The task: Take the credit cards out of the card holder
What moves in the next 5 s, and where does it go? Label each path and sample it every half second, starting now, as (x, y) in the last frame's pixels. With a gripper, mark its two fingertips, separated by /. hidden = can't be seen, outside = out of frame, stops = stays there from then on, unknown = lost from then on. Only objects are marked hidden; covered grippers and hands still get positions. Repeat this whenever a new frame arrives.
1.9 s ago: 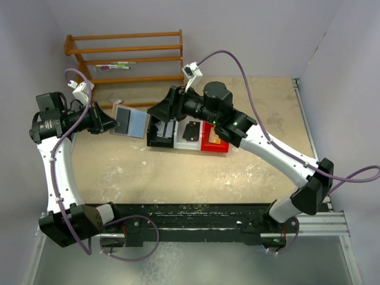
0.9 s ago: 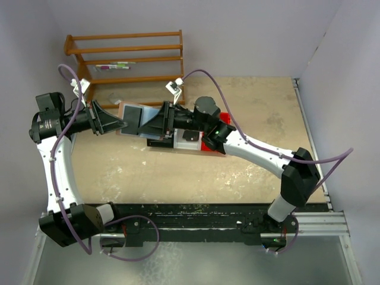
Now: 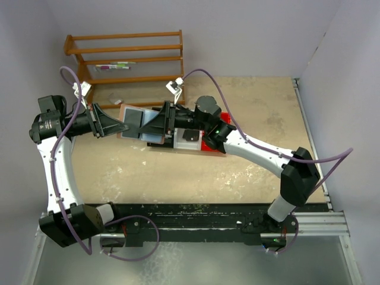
pink card holder with blue sleeves: (141, 123) (142, 124) (142, 126) (143, 128) (143, 128) (141, 127) (131, 125) (131, 124) (137, 123) (140, 121) (141, 121)
black card: (132, 123) (132, 123) (132, 125) (134, 127) (138, 128) (152, 126) (178, 122) (190, 128) (192, 129) stops
robot's right gripper: (140, 129)/(142, 128) (138, 125)/(140, 124) (139, 127)/(139, 127) (141, 130)/(141, 130) (145, 130)/(145, 130) (159, 126)/(159, 126) (185, 118)/(185, 118) (192, 130)/(193, 130) (194, 127)/(196, 127) (185, 113)/(197, 113) (171, 137)/(171, 128)

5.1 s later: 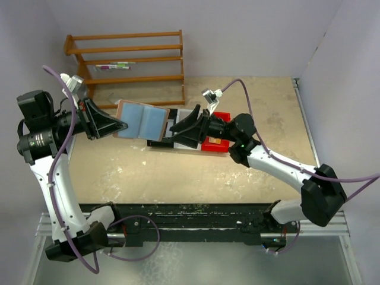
pink card holder with blue sleeves: (141, 121) (141, 124) (143, 127) (145, 129) (145, 129) (144, 128) (142, 127) (143, 127) (146, 125) (151, 130) (154, 131)
robot's left gripper: (127, 123)/(127, 123) (128, 126)/(128, 126) (130, 128)/(130, 128) (130, 129)/(130, 129) (130, 128)/(130, 128) (130, 128)/(130, 128) (130, 128)/(130, 128) (130, 128)/(130, 128) (120, 121)/(132, 134) (138, 129)/(149, 142) (135, 125)/(149, 137)
robot's right gripper: (171, 137)/(170, 128) (164, 133)/(164, 128) (161, 128)/(160, 127) (165, 135)/(164, 133) (165, 134)/(164, 133) (160, 130)/(160, 129) (153, 127)/(155, 124) (153, 127)/(153, 127) (153, 120)/(154, 120) (158, 126)/(159, 125) (162, 126)/(163, 125)

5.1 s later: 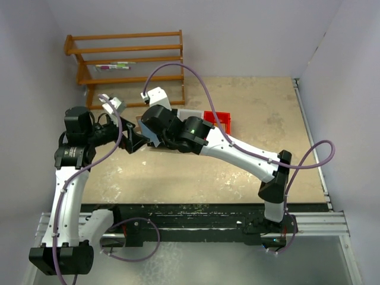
robot's left gripper: (136, 125)/(149, 138) (130, 122)/(146, 130) (145, 131)/(151, 137) (151, 138)/(151, 138) stops
robot's right gripper: (163, 126)/(164, 125) (160, 129)/(162, 128) (161, 132)/(162, 131) (166, 132)/(175, 127) (175, 137)/(179, 132) (182, 139)/(183, 136) (181, 135)/(182, 134) (180, 135)/(181, 133) (179, 133)/(180, 131) (176, 136)/(176, 130) (167, 142)/(167, 137)

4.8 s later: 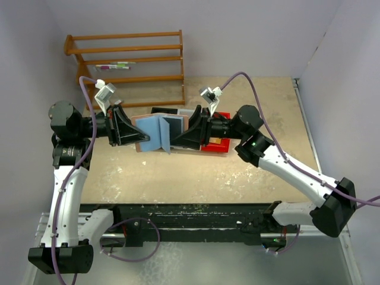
pink card holder with blue sleeves: (160, 132) (158, 129) (165, 125) (159, 130) (156, 129) (156, 125) (155, 123) (157, 129) stops
silver patterned card: hidden (157, 130) (162, 126) (154, 132) (150, 131) (148, 128) (146, 126) (147, 131) stops
second black card: (173, 131) (171, 128) (177, 125) (171, 130) (167, 128) (165, 124) (164, 121) (166, 128) stops
robot's left gripper: (150, 135)/(150, 135) (150, 135)/(149, 137) (150, 131)/(151, 140) (151, 132)/(153, 138) (152, 141)/(152, 141) (151, 136)/(151, 136) (146, 128)/(146, 128) (150, 134)/(150, 135) stops
robot's right gripper: (171, 141)/(171, 136) (161, 134)/(161, 133) (172, 126)/(173, 126) (163, 134)/(164, 133) (164, 141)/(165, 140) (174, 134)/(179, 128) (180, 116)/(185, 112) (157, 137)/(159, 135) (158, 139)/(158, 137) (159, 139)/(160, 136) (156, 132)/(157, 129)

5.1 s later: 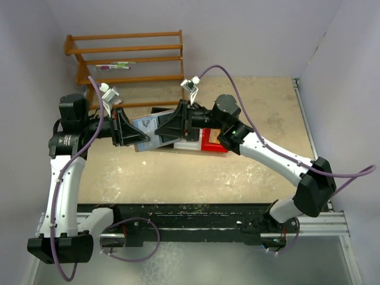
pink card holder with blue sleeves: (157, 129) (157, 134) (158, 134) (148, 125) (134, 124) (139, 125) (144, 126) (148, 126) (153, 126) (157, 126) (156, 133)
silver patterned card: (149, 133) (150, 136) (157, 136) (177, 124) (176, 118) (169, 125) (169, 129) hidden hidden hidden hidden
second black card: (168, 127) (170, 132) (171, 133) (158, 123) (142, 122) (147, 124) (154, 125) (158, 126) (165, 125) (169, 125) (167, 130)
robot's left gripper: (150, 137)/(150, 137) (150, 139)/(150, 139) (150, 140)/(150, 140) (144, 129)/(144, 129) (130, 129)/(130, 129) (133, 130)/(133, 131) (138, 132)/(138, 132) (140, 132)/(141, 132) (146, 131)/(146, 131) (148, 130)/(148, 130) (146, 128)/(149, 135)
robot's right gripper: (155, 130)/(156, 128) (156, 130)/(156, 130) (164, 132)/(164, 132) (187, 117)/(187, 117) (180, 114)/(180, 114) (165, 117)/(165, 117) (164, 119)/(166, 119) (162, 111)/(172, 112) (184, 121)/(193, 116) (177, 139)/(178, 126) (168, 133)/(168, 133)

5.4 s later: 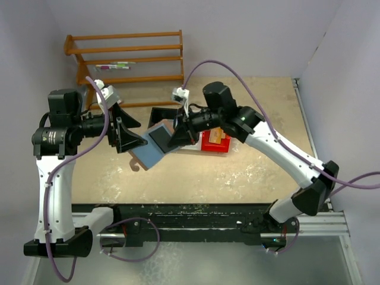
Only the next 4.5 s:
pink card holder with blue sleeves: (154, 145) (146, 160) (146, 153) (149, 142) (147, 145) (150, 150) (156, 152) (159, 145) (162, 141) (164, 142)
second black card: (163, 140) (154, 152) (152, 145) (153, 133) (148, 135) (147, 141) (150, 144) (152, 137) stops
robot's left gripper: (141, 124)/(147, 140) (144, 131)/(149, 143) (149, 140)/(149, 141) (148, 122)/(148, 122) (148, 118)/(149, 122) (148, 128)/(150, 133) (148, 138)/(150, 143) (151, 138)/(151, 138) (152, 132)/(152, 132) (152, 133)/(153, 138)
robot's right gripper: (168, 144)/(168, 144) (160, 156)/(160, 156) (155, 154)/(156, 148) (166, 139)/(168, 130) (163, 136)/(162, 136) (157, 137)/(157, 136) (156, 136)/(156, 135) (161, 141)/(163, 134) (167, 129)/(166, 125) (163, 129)/(163, 129)

